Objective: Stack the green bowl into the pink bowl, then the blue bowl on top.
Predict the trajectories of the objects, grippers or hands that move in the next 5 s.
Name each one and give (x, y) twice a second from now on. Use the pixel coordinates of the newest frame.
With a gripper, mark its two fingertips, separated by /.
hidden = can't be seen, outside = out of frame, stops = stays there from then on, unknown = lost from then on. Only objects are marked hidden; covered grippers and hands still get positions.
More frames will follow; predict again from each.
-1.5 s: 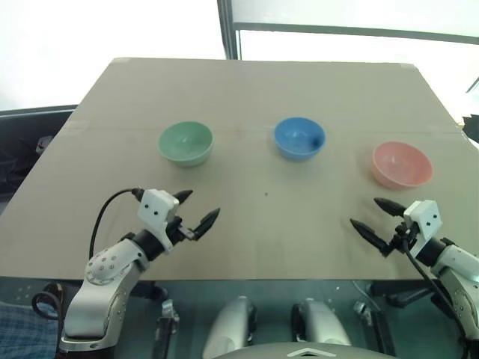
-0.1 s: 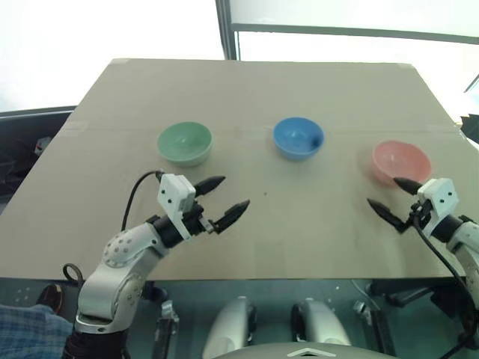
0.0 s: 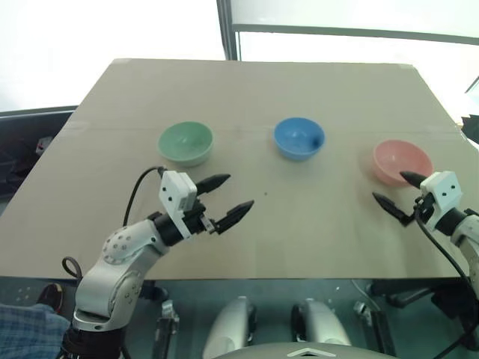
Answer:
pink bowl: (402, 164) (403, 162) (404, 160) (401, 162) (318, 177) (278, 192) stops
left gripper: (231, 175)/(254, 200) (239, 168)/(263, 197) (247, 162)/(271, 193) (251, 159)/(275, 188) (240, 147)/(266, 171) (222, 133)/(250, 153) (220, 132)/(249, 153) (207, 136)/(234, 154) (196, 141)/(220, 156) (191, 141)/(214, 153) (195, 149)/(213, 166)
right gripper: (399, 172)/(372, 192) (393, 172)/(373, 186) (386, 171)/(375, 180) (379, 174)/(373, 179) (306, 195)/(301, 203) (266, 203)/(264, 222) (280, 187)/(276, 224) (305, 158)/(298, 194) (332, 134)/(321, 166) (355, 114)/(339, 144) (359, 114)/(344, 143)

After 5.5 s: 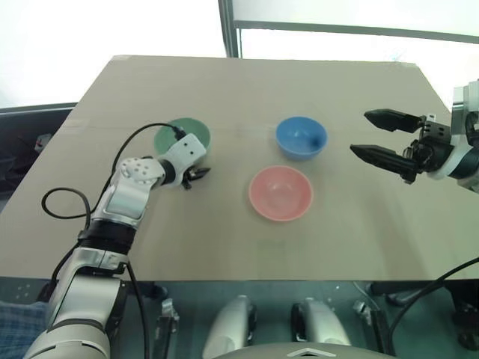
green bowl: (183, 141) (203, 146) (273, 143) (299, 154) (292, 169) (286, 184) (283, 190) stops
blue bowl: (299, 138) (299, 138) hidden (300, 138) (301, 138) (303, 138) (300, 133) (292, 119) (299, 107) (296, 131) (294, 155)
left gripper: (199, 157)/(211, 168) (219, 159)/(224, 165) (275, 163)/(279, 172) (293, 166)/(296, 178) (289, 154)/(290, 168) (285, 142)/(283, 157) (289, 140)/(285, 151) (294, 138)/(291, 148) (287, 129)/(284, 138) (279, 152)/(277, 160) (272, 175)/(269, 182)
right gripper: (364, 114)/(350, 147) (362, 136)/(352, 172) (386, 158)/(376, 196) (401, 167)/(391, 206) (402, 166)/(391, 205) (402, 165)/(391, 204) (402, 164)/(391, 203) (403, 162)/(391, 201) (405, 161)/(391, 198) (409, 161)/(396, 198) (413, 161)/(400, 198)

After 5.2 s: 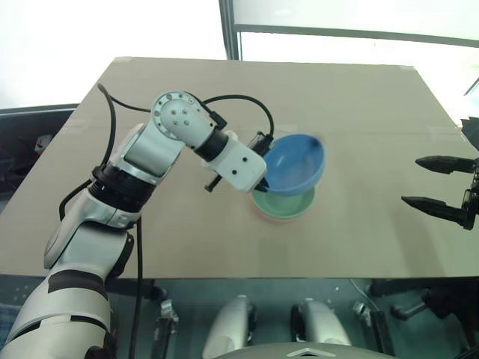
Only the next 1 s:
blue bowl: (293, 165) (285, 186) (283, 187)
left gripper: (269, 184)/(266, 191) (280, 176)/(258, 204) (266, 153)/(257, 189)

